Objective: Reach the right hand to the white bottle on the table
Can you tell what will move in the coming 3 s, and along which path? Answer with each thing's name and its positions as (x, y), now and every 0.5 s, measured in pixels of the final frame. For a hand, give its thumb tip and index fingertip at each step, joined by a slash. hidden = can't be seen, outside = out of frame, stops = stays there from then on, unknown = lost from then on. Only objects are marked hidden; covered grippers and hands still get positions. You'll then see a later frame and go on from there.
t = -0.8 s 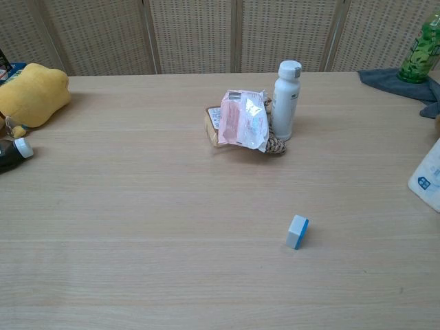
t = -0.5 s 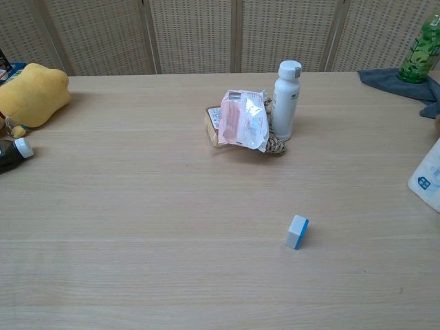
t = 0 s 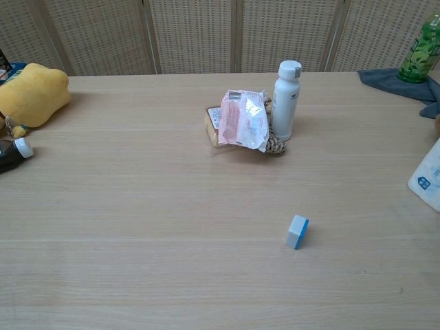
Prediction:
five-fingered robot hand: outside (382, 131)/(368, 62) (344, 115)/(341, 63) (303, 93)/(316, 60) (286, 94)/(300, 66) (273, 93)/(289, 72) (281, 89)/(291, 78)

